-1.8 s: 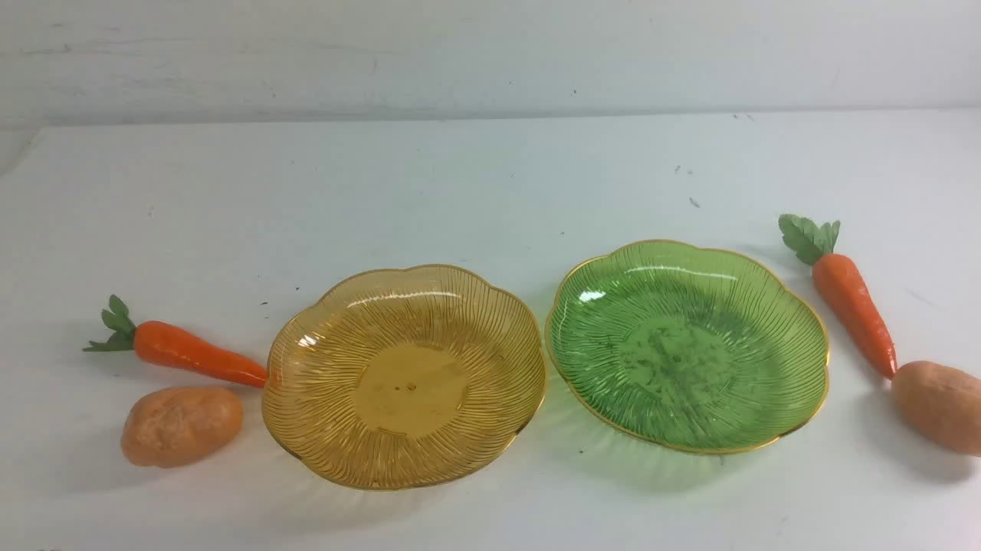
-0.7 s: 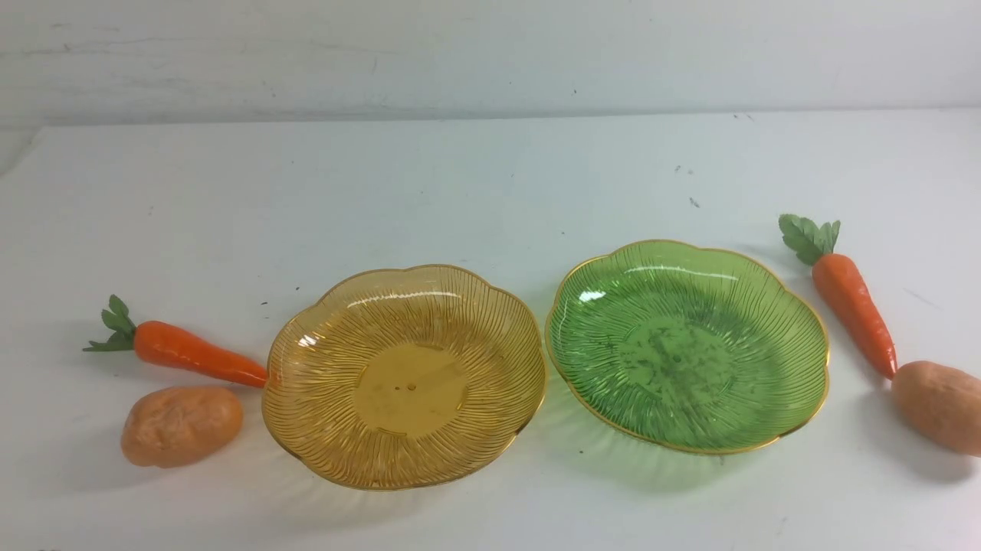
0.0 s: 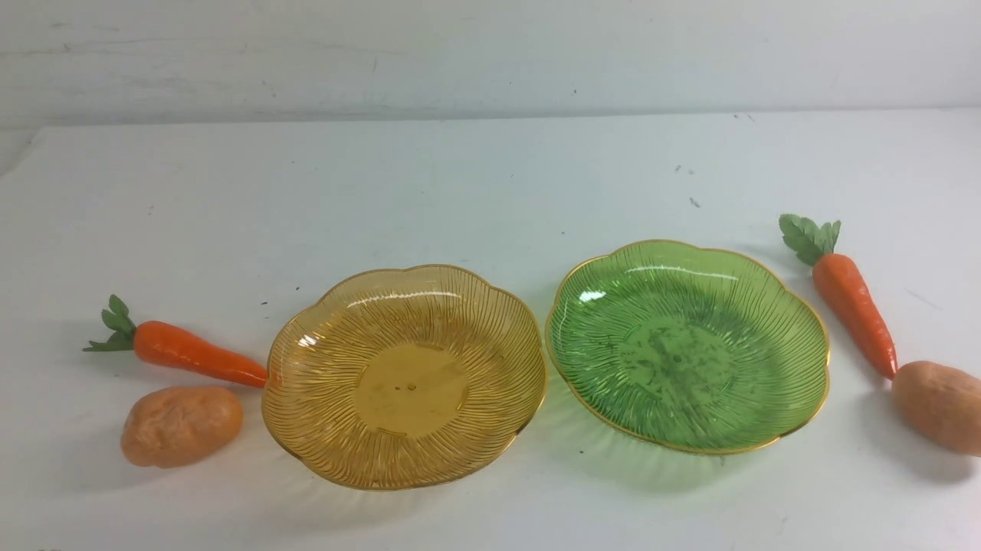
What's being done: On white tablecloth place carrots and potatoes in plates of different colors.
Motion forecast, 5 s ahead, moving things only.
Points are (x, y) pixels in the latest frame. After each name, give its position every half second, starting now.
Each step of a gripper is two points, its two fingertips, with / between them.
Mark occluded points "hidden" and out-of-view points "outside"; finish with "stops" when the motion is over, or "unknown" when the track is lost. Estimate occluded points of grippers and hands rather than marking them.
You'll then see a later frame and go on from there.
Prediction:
orange carrot with green leaves: (846, 297) (846, 297) (846, 297) (846, 297) (846, 297) (844, 294) (821, 289) (820, 288) (822, 288) (836, 285) (844, 288)
green translucent plate: (688, 346) (688, 346) (688, 346) (688, 346) (688, 346) (705, 340) (735, 348) (742, 348) (742, 347) (735, 332) (733, 328)
right gripper: outside outside outside outside (842, 295)/(849, 311) (807, 308)/(815, 324) (795, 299)/(807, 317) (796, 281)/(809, 295) (793, 260)/(804, 272) (792, 280)/(803, 292) (808, 256)/(856, 252)

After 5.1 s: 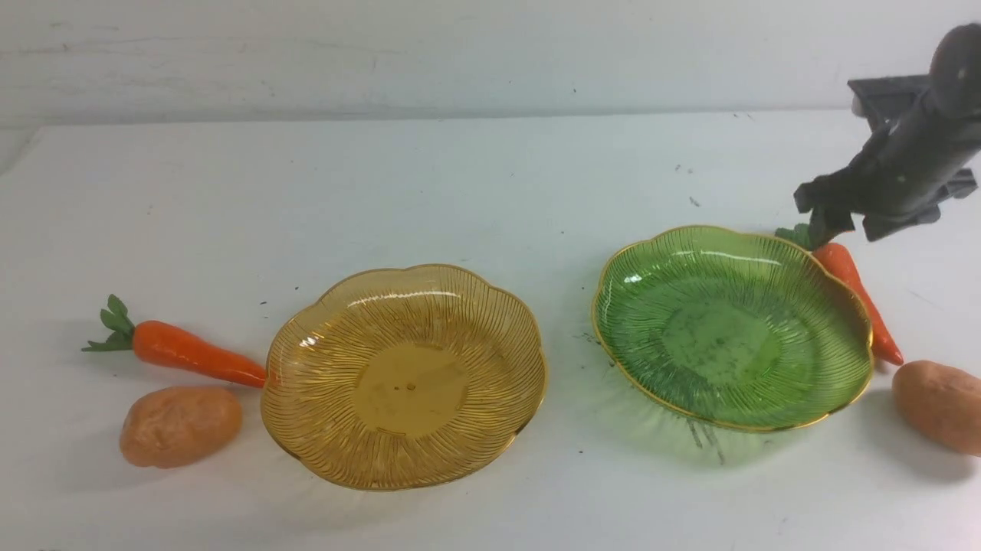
orange carrot with green leaves: (845, 289) (844, 289) (843, 289) (821, 296) (765, 312) (709, 328) (676, 340) stops
green translucent plate: (733, 328) (713, 332) (693, 336) (681, 338) stops
brown potato: (946, 407) (946, 407) (946, 407) (946, 407) (946, 407) (946, 407) (946, 407) (946, 407) (949, 408) (953, 409) (946, 323)
right gripper: (812, 248)/(869, 240) (808, 243)/(859, 249) (803, 237)/(849, 258) (784, 243)/(830, 266) (742, 263)/(799, 273) (701, 284)/(767, 280) (732, 317)/(800, 304) (873, 368)/(929, 353) (922, 395)/(979, 378) (910, 406)/(979, 389) (897, 306)/(979, 291)

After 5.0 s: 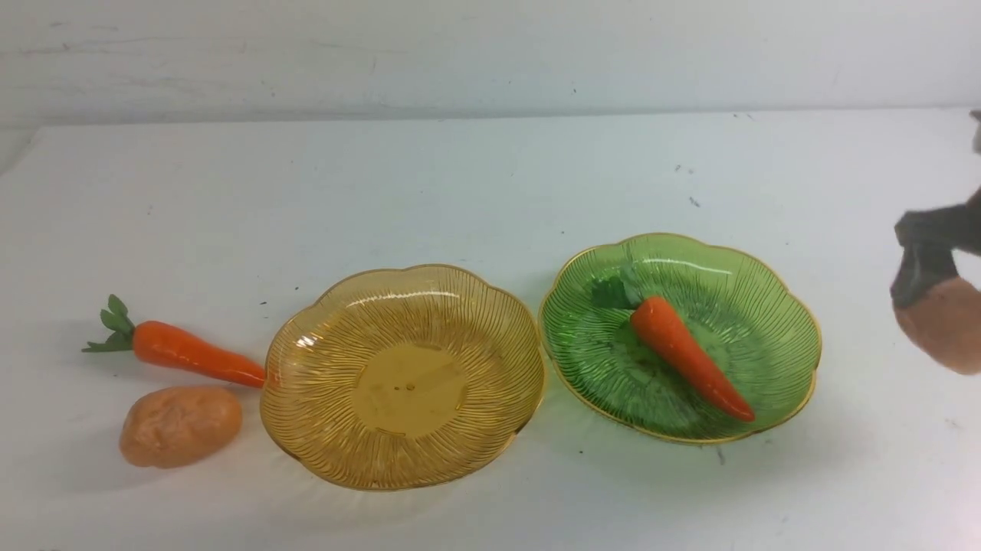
brown potato: (946, 323) (532, 265) (436, 330) (408, 376) (458, 353) (475, 345) (444, 359) (415, 378) stops
brown potato: (181, 425) (181, 425) (181, 425) (181, 425) (181, 425) (181, 425) (181, 425) (181, 425) (181, 425) (171, 441) (210, 402)
right gripper: (897, 306)/(979, 291) (494, 256)/(543, 245) (444, 251)/(469, 249) (543, 134)/(554, 144) (857, 215)/(880, 238) outside outside outside outside outside outside
left gripper: outside outside outside outside (110, 511)/(84, 496) (158, 500)/(139, 476) (75, 519)/(129, 479) (156, 453)/(190, 418) (181, 432)/(205, 421) (186, 455)/(216, 443) (205, 386)/(257, 391)

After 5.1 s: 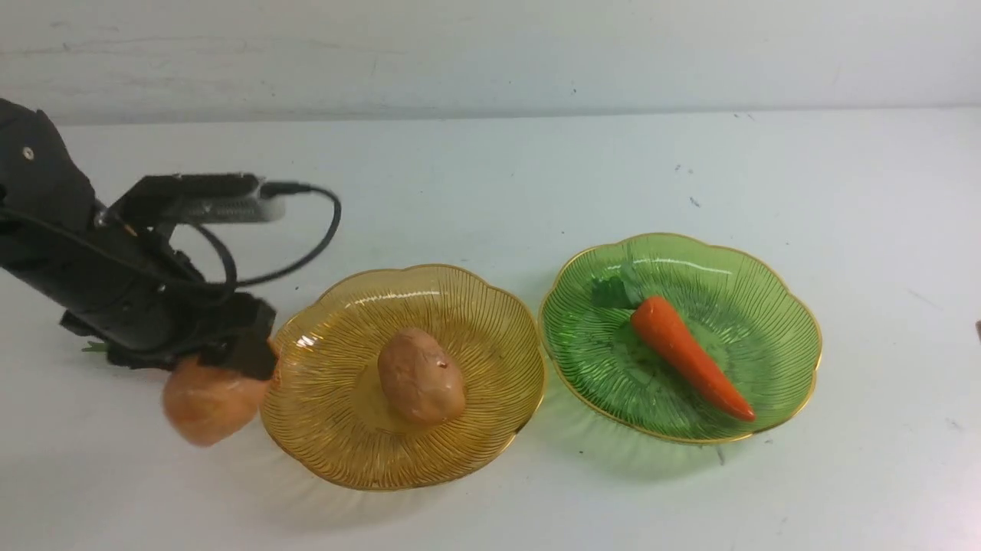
brown potato: (422, 375) (422, 375) (426, 367) (430, 359) (435, 352) stops
brown potato: (221, 392) (345, 347) (341, 354) (337, 361) (346, 361) (337, 364) stops
orange carrot with green leaves: (176, 349) (176, 349) (176, 349) (176, 349) (176, 349) (200, 310) (336, 126) (475, 208) (615, 289) stops
left gripper: (210, 367)/(267, 376) (330, 329)/(380, 326) (263, 343)/(320, 327) (197, 357)/(260, 328) (153, 383)/(222, 335) (187, 340)/(231, 316) (315, 148)/(359, 138) (437, 183)/(480, 179) (558, 219)/(602, 219) (533, 177)/(545, 168) (531, 161)/(543, 153)

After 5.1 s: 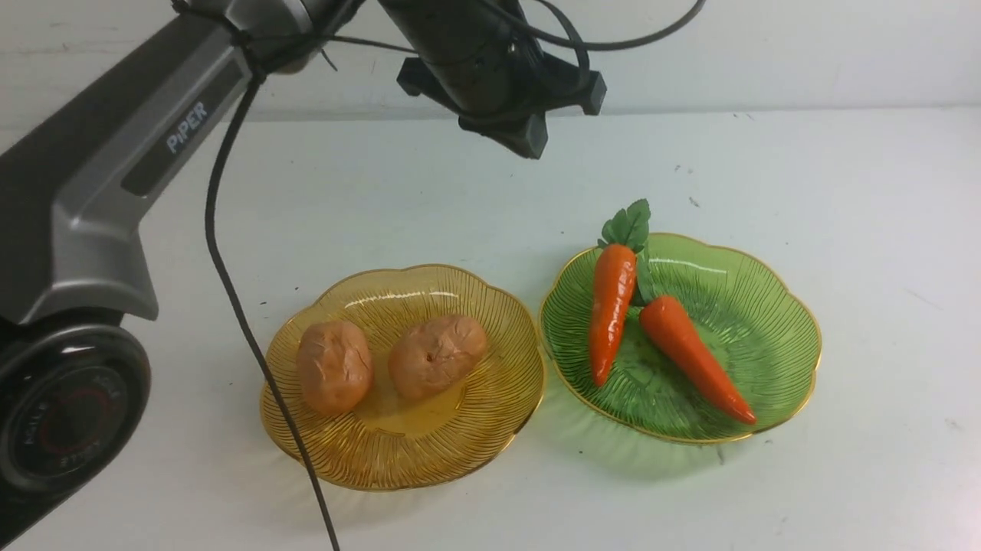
left gripper: (530, 158)/(543, 150) (406, 243)/(422, 223) (132, 453)/(158, 409) outside outside outside (78, 540)/(60, 537) outside outside outside outside

